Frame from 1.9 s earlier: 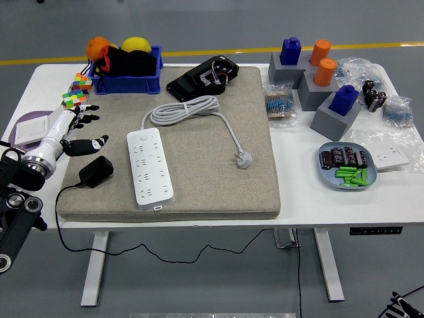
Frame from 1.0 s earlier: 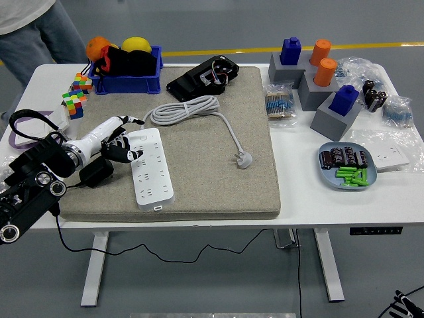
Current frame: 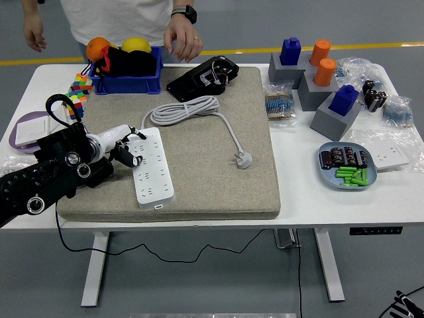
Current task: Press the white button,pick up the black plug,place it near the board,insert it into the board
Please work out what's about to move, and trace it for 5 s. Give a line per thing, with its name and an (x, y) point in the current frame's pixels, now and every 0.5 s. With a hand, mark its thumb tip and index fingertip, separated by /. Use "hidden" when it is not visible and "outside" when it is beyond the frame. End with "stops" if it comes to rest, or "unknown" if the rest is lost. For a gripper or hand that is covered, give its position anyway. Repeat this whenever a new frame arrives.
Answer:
left robot hand: (142, 158)/(146, 138) (151, 145)/(155, 124) (151, 135)/(155, 112) (133, 142)/(134, 114) (115, 158)/(112, 130) (102, 166)/(104, 144) (98, 172)/(99, 153) (98, 179)/(97, 160) (99, 184)/(96, 164) (99, 182)/(94, 162) (102, 179)/(97, 159)
human hand on the left: (45, 46)/(40, 51) (83, 29)/(79, 34) (107, 23)/(105, 29) (108, 29)/(106, 34) (108, 27)/(106, 32) (107, 26)/(104, 31) (108, 26)/(105, 31) (109, 27)/(106, 32) stops
human hand on the right: (170, 52)/(176, 58) (154, 96)/(169, 110) (143, 124)/(164, 143) (139, 125)/(165, 145) stops

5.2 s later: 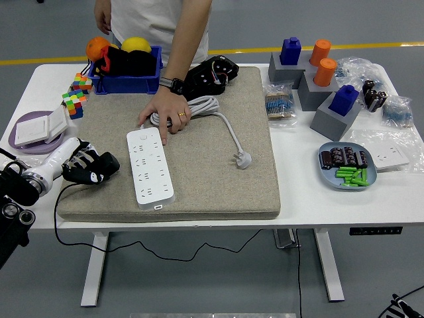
black plug adapter: (102, 168) (116, 156) (130, 158) (131, 156) (132, 155) (133, 156) (133, 158) stops
left robot hand: (103, 178)/(99, 158) (117, 167)/(113, 142) (131, 168)/(131, 140) (133, 165)/(135, 138) (132, 165)/(135, 138) (134, 166)/(139, 140) (136, 170)/(140, 141) (136, 172)/(139, 142) (135, 172)/(138, 141) (135, 173)/(135, 140) (140, 167)/(140, 135)

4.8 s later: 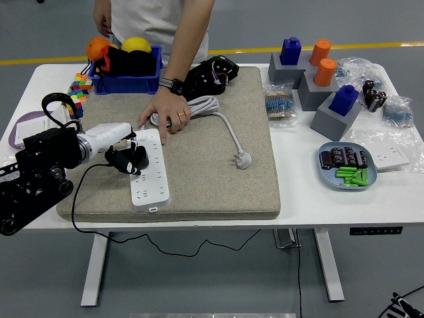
left robot hand: (140, 174)/(136, 139) (140, 156)/(146, 128) (134, 121)/(122, 84) (122, 83)/(94, 46) (104, 69)/(76, 40) (100, 97)/(65, 61) (94, 108)/(58, 71) (86, 116)/(51, 83) (82, 116)/(48, 87) (82, 113)/(47, 86) (83, 110)/(50, 82)
right robot hand: (388, 306)/(394, 293) (387, 306)/(394, 293) (386, 305)/(393, 293) (386, 305)/(391, 292) (385, 307)/(391, 294) outside outside outside outside outside (378, 317)/(378, 303)
human hand on the right: (139, 127)/(164, 144) (140, 125)/(163, 144) (146, 103)/(168, 117) (115, 36)/(128, 45) outside outside outside outside outside outside outside

